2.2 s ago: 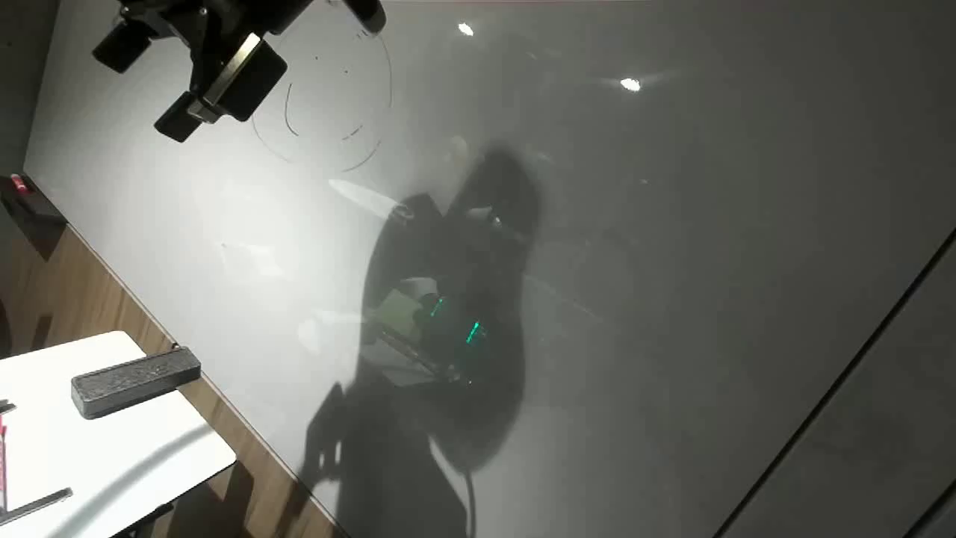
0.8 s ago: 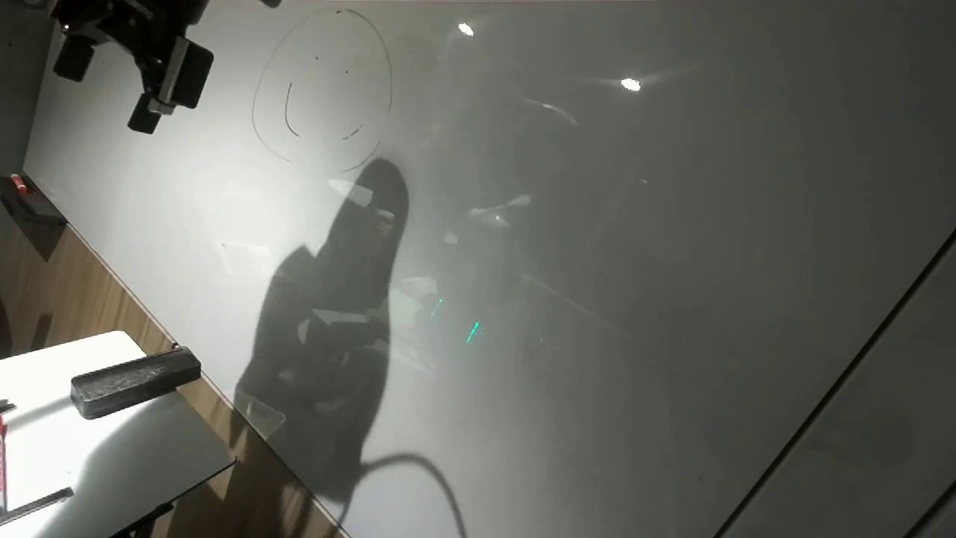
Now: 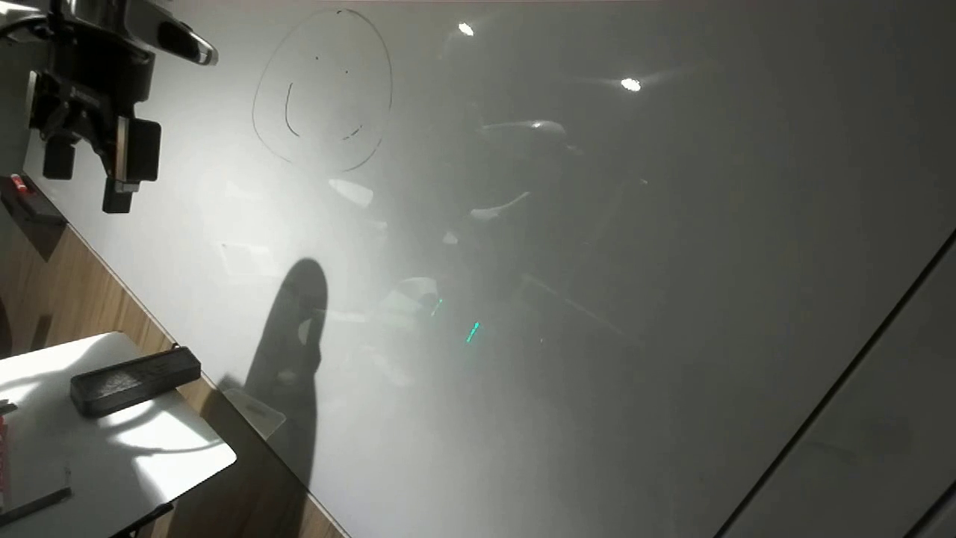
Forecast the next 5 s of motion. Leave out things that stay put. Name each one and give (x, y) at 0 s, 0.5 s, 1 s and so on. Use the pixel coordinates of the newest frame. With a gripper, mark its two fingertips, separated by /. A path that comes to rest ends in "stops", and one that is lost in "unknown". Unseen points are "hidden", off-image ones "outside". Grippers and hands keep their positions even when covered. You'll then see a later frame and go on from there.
black whiteboard eraser: (136, 383) (136, 383) (136, 383) (136, 383) (136, 383) (136, 383) (137, 381) (140, 379) (143, 376) (189, 318) (250, 240)
gripper: (116, 210)/(61, 180) (117, 249)/(66, 217) (137, 290)/(90, 259) (152, 335)/(109, 303) (140, 362)/(99, 329) (154, 375)/(113, 343) (157, 383)/(118, 351) (150, 391)/(119, 365) (145, 387)/(123, 369) (188, 309)/(166, 293) (248, 217)/(226, 203)

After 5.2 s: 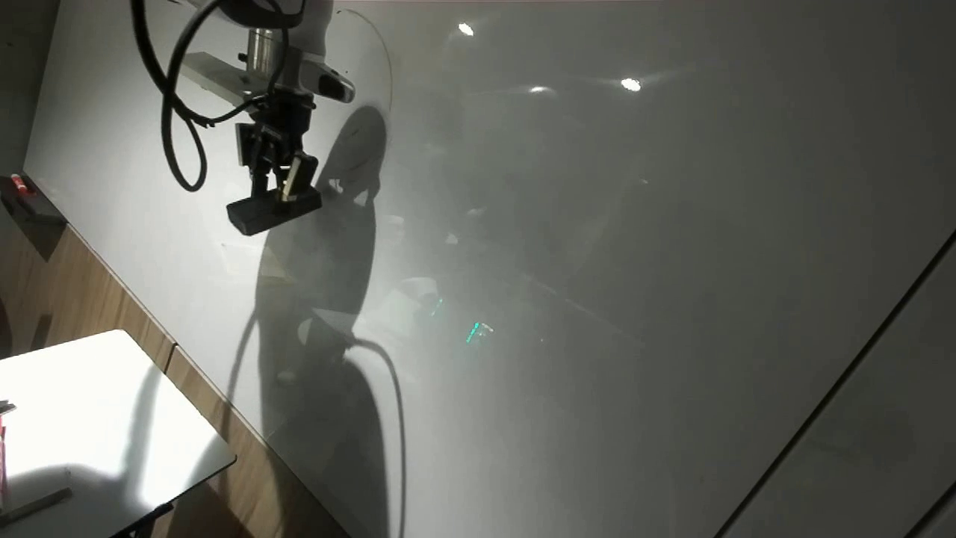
black whiteboard eraser: (275, 209) (320, 203) (308, 149) (327, 141) (363, 138) (359, 135) (340, 129) (350, 136) (364, 144) (373, 142) (363, 96)
gripper: (280, 214)/(258, 201) (329, 210)/(307, 196) (314, 153)/(292, 139) (332, 146)/(310, 134) (371, 148)/(349, 137) (363, 146)/(341, 135) (340, 140)/(318, 129) (350, 153)/(328, 144) (377, 173)/(354, 163) (381, 155)/(357, 145) (385, 97)/(361, 89)

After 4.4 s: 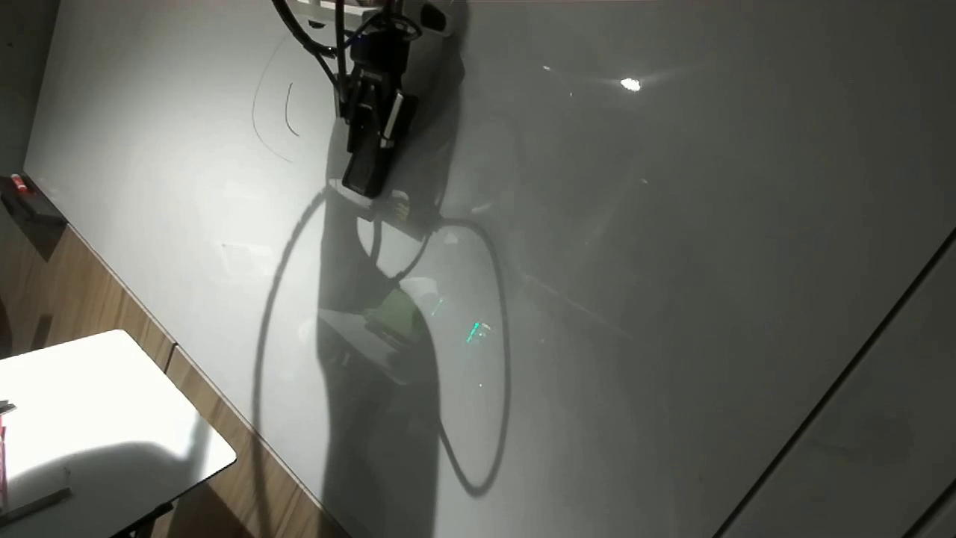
black whiteboard eraser: (375, 151) (365, 106) (355, 60) (332, 24) (282, 7) (270, 20) (293, 27) (329, 33) (348, 48) (349, 76) (311, 100)
gripper: (379, 164)/(356, 154) (386, 107)/(362, 100) (371, 59)/(346, 52) (346, 30)/(321, 23) (287, 14)/(263, 6) (272, 33)/(247, 26) (295, 39)/(270, 32) (348, 37)/(323, 32) (364, 43)/(339, 38) (355, 86)/(331, 81) (319, 115)/(295, 108)

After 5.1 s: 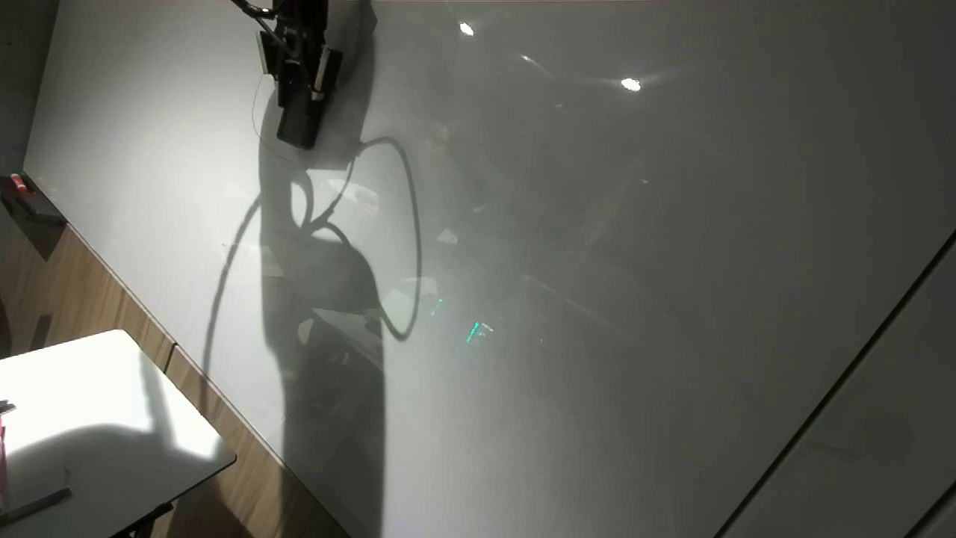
black whiteboard eraser: (306, 103) (259, 97) (231, 95) (244, 92) (262, 94) (282, 103) (294, 112) (292, 123) (290, 133) (286, 137) (273, 117)
gripper: (313, 116)/(289, 109) (259, 110)/(234, 102) (236, 108)/(210, 101) (256, 105)/(232, 99) (258, 105)/(234, 100) (281, 115)/(257, 111) (308, 123)/(285, 120) (300, 117)/(278, 114) (295, 145)/(274, 140) (291, 154)/(269, 149) (280, 133)/(258, 128)

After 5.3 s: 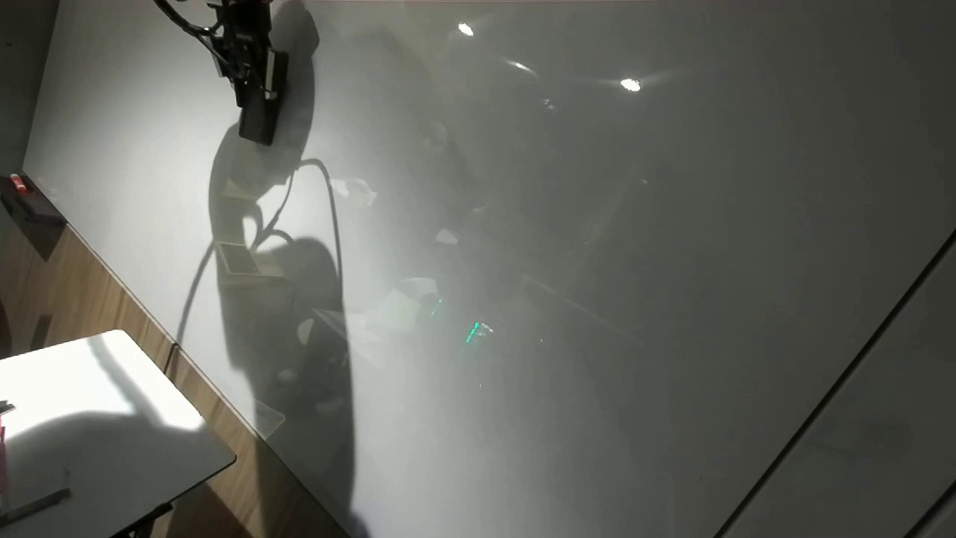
black whiteboard eraser: (264, 100) (252, 62) (260, 53) (263, 52) (260, 77) (258, 102) (267, 126) (288, 140) (289, 129) (272, 101) (260, 89)
gripper: (269, 113)/(247, 107) (257, 76)/(234, 69) (268, 65)/(245, 60) (269, 64)/(246, 59) (258, 88)/(236, 83) (257, 118)/(235, 113) (271, 140)/(250, 136) (301, 159)/(280, 155) (296, 145)/(274, 139) (277, 115)/(255, 109) (243, 97)/(221, 90)

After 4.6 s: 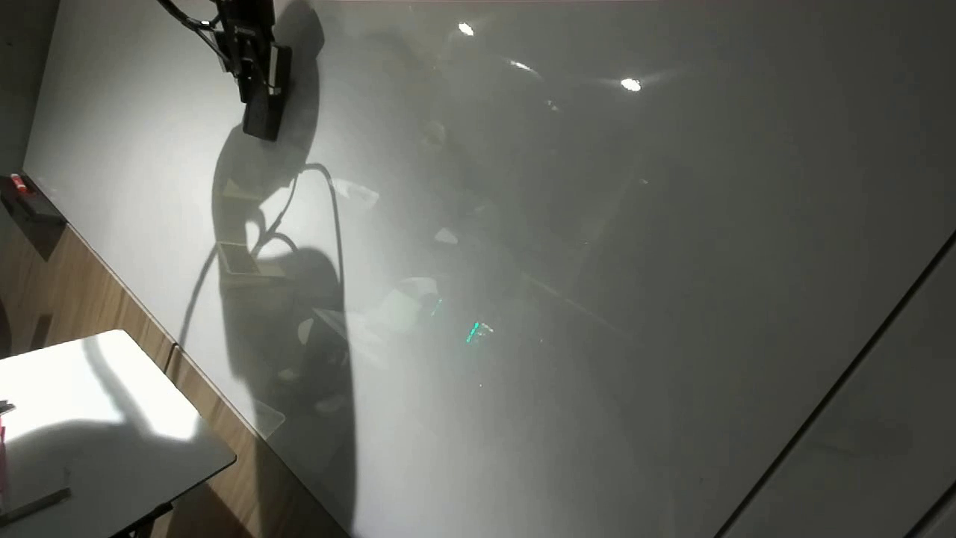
black whiteboard eraser: (269, 96) (258, 87) (248, 79) (259, 50) (267, 33) (261, 52) (262, 87) (274, 123) (281, 151) (263, 169) (197, 215)
gripper: (272, 109)/(250, 103) (240, 96)/(218, 89) (254, 92)/(232, 86) (268, 58)/(247, 53) (275, 39)/(254, 34) (266, 65)/(245, 60) (269, 100)/(248, 96) (279, 141)/(258, 137) (295, 165)/(274, 161) (288, 180)/(267, 174) (204, 204)/(179, 193)

